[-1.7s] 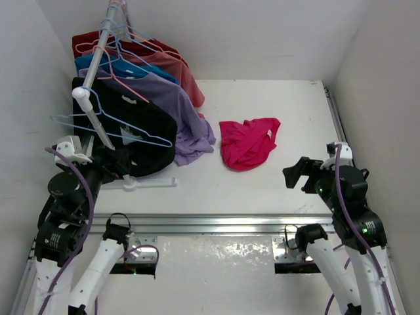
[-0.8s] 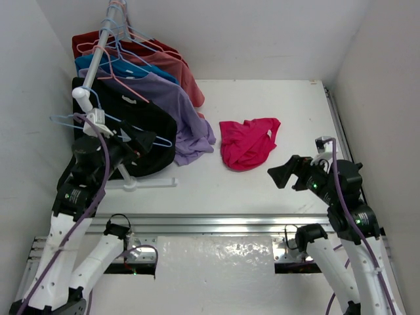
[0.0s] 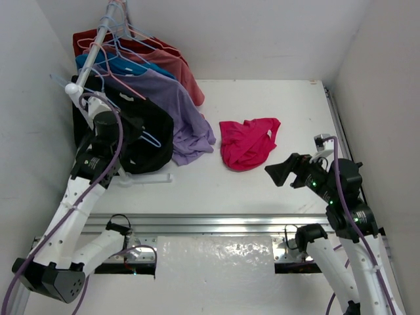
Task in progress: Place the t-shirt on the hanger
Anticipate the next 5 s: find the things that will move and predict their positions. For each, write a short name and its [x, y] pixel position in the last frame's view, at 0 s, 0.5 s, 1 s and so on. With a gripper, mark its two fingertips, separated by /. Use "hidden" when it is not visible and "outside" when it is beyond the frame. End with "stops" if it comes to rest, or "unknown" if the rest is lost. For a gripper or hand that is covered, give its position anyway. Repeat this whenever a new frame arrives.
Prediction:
magenta t-shirt: [248, 142] [248, 142] [248, 142] [248, 142] [248, 142] [248, 142] [248, 142] [248, 142] [247, 142] [243, 147] [241, 150]
light blue wire hanger: [105, 106] [137, 130] [170, 155] [179, 155] [187, 155] [193, 154] [192, 154] [192, 153] [192, 150] [186, 153] [197, 159]
robot's left gripper: [140, 120]/[140, 120] [167, 119]/[167, 119] [191, 185]/[191, 185] [202, 193]/[202, 193] [200, 191]/[200, 191] [199, 191]/[199, 191] [199, 191]/[199, 191] [199, 191]/[199, 191] [200, 186]/[200, 186] [197, 197]/[197, 197] [203, 202]/[203, 202]
robot's right gripper: [267, 167]/[286, 164] [267, 164]/[286, 163] [266, 156]/[287, 160] [275, 142]/[284, 146] [277, 126]/[284, 128] [278, 129]/[286, 132] [277, 128]/[284, 131] [278, 125]/[278, 125] [261, 117]/[261, 117] [242, 132]/[242, 132] [252, 150]/[252, 150]

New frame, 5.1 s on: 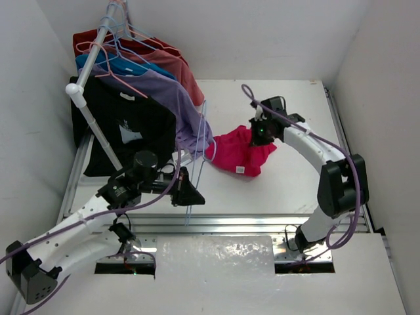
magenta t-shirt: [241, 151] [242, 148] [243, 146] [245, 145] [245, 145] [245, 143] [244, 128] [240, 123] stops
light blue wire hanger: [199, 160] [225, 180] [239, 189] [242, 187] [241, 179] [243, 169] [236, 138] [230, 130] [232, 140] [236, 145] [239, 142]
robot's left gripper: [205, 201]/[205, 201] [230, 238]/[230, 238] [238, 231]/[238, 231] [244, 226]/[244, 226] [245, 214]/[245, 214] [252, 205]/[252, 205] [244, 182]/[244, 182] [241, 167]/[241, 167] [239, 180]/[239, 180] [245, 189]/[245, 189] [247, 182]/[247, 182]
robot's right gripper: [252, 144]/[252, 144] [257, 131]/[257, 131] [263, 121]/[263, 121] [261, 119]/[261, 119] [259, 120]/[259, 120] [247, 119]/[247, 119] [246, 111]/[246, 111] [251, 114]/[253, 113] [238, 116]/[247, 113] [242, 102]/[247, 101] [246, 105]/[246, 105]

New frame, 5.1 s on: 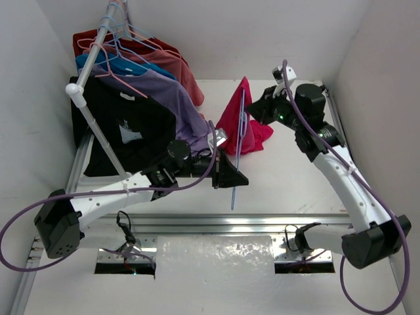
magenta t-shirt: [241, 125] [252, 117] [246, 119] [232, 116] [233, 115] [238, 113] [238, 114] [235, 116] [230, 130] [232, 137] [232, 145]
light blue wire hanger: [240, 141] [250, 124] [246, 123] [240, 119] [240, 119] [248, 114] [250, 117] [250, 121] [256, 134] [261, 145] [260, 150]
robot's left gripper: [248, 180]/[248, 180] [260, 164]/[260, 164] [259, 161]/[259, 161] [254, 154]/[254, 154] [256, 156]/[256, 156] [263, 149]/[263, 149] [259, 149]/[267, 156] [247, 160]/[257, 178] [173, 106]/[201, 122] [203, 106]/[218, 133] [213, 103]/[224, 131]
robot's right gripper: [246, 107]/[246, 107] [251, 125]/[251, 125] [250, 133]/[254, 130] [252, 144]/[265, 134] [246, 134]/[258, 122] [248, 115]/[248, 115] [252, 120]/[252, 120] [253, 121]/[253, 121] [258, 128]/[258, 128] [262, 138]/[262, 138] [261, 144]/[261, 144]

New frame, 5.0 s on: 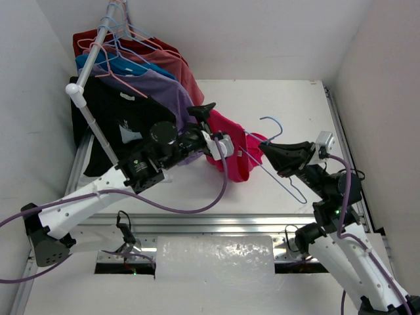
magenta t-shirt: [232, 146] [231, 148] [225, 151] [218, 157] [211, 159] [209, 161] [210, 161] [216, 159] [227, 153] [229, 160] [227, 169]
light blue wire hanger: [260, 150] [258, 152] [242, 134] [221, 110] [224, 109] [227, 110] [224, 111] [224, 125] [233, 121] [234, 134] [233, 146]
robot's left gripper: [215, 105]/[225, 130] [228, 125]/[228, 126] [214, 129]/[214, 129] [195, 129]/[195, 129] [192, 129]/[192, 129] [197, 131]/[197, 131] [193, 131]/[193, 131] [184, 152]/[184, 152] [196, 148]/[196, 148] [211, 107]/[211, 107] [204, 158]/[204, 158]
robot's right gripper: [260, 144]/[260, 144] [256, 146]/[256, 146] [252, 139]/[269, 122] [258, 150]/[274, 143] [240, 145]/[248, 146] [225, 155]/[232, 155] [229, 163]/[229, 163] [279, 107]/[279, 107] [293, 99]/[293, 99] [261, 96]/[261, 96] [258, 134]/[258, 133]

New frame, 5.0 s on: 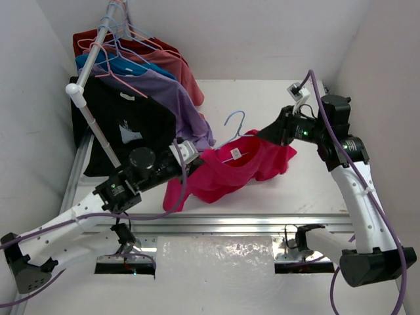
magenta t-shirt: [227, 169] [218, 176] [210, 183] [216, 181] [222, 177] [222, 175] [221, 173] [220, 172] [215, 169] [214, 170] [216, 174]
light blue wire hanger: [233, 146] [226, 155] [219, 162] [220, 156] [224, 150] [223, 142] [222, 133] [224, 132] [221, 130] [224, 134] [231, 139]
robot's left gripper: [204, 158]/[204, 158] [197, 160]/[197, 160] [185, 176]/[185, 176] [182, 168]/[182, 168] [192, 158]/[192, 158] [183, 80]/[184, 81] [186, 113]/[187, 115] [184, 135]/[184, 136] [181, 138]/[181, 138] [188, 146]/[188, 146] [196, 149]/[196, 149]
robot's right gripper: [257, 134]/[258, 133] [255, 150]/[266, 134] [254, 150]/[261, 130] [253, 152]/[253, 150] [254, 151]/[254, 151] [269, 81]/[269, 81] [261, 115]/[261, 115] [258, 139]/[259, 126] [269, 135]/[272, 113] [269, 138]/[277, 122] [272, 133]/[281, 114]

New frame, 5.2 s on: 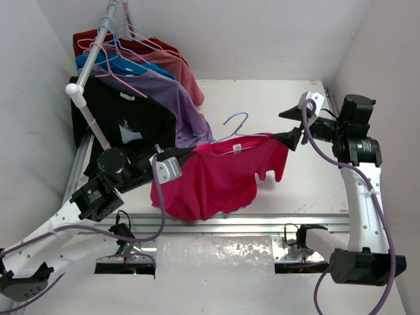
magenta t-shirt: [217, 176] [217, 176] [217, 176] [220, 177] [224, 179] [226, 181] [226, 182] [226, 182] [227, 182] [220, 165] [210, 146]
light blue wire hanger: [234, 142] [234, 143] [234, 144] [231, 148] [228, 156] [229, 160] [230, 160] [230, 161] [229, 158] [215, 123] [199, 85]
robot's left gripper: [197, 148]/[197, 148] [196, 150]/[196, 150] [197, 150]/[197, 150] [204, 129]/[204, 129] [173, 116]/[195, 140] [182, 123]/[207, 132] [207, 137]/[227, 135] [219, 136]/[237, 131] [232, 135]/[232, 135] [222, 82]/[222, 82] [157, 1]/[157, 1]
robot's right gripper: [271, 134]/[278, 116] [269, 145]/[274, 123] [268, 142]/[269, 135] [257, 147]/[257, 147] [255, 141]/[255, 141] [254, 141]/[254, 141] [253, 142]/[253, 142] [253, 143]/[253, 143] [252, 145]/[252, 145] [254, 138]/[263, 116] [285, 95]/[313, 74]

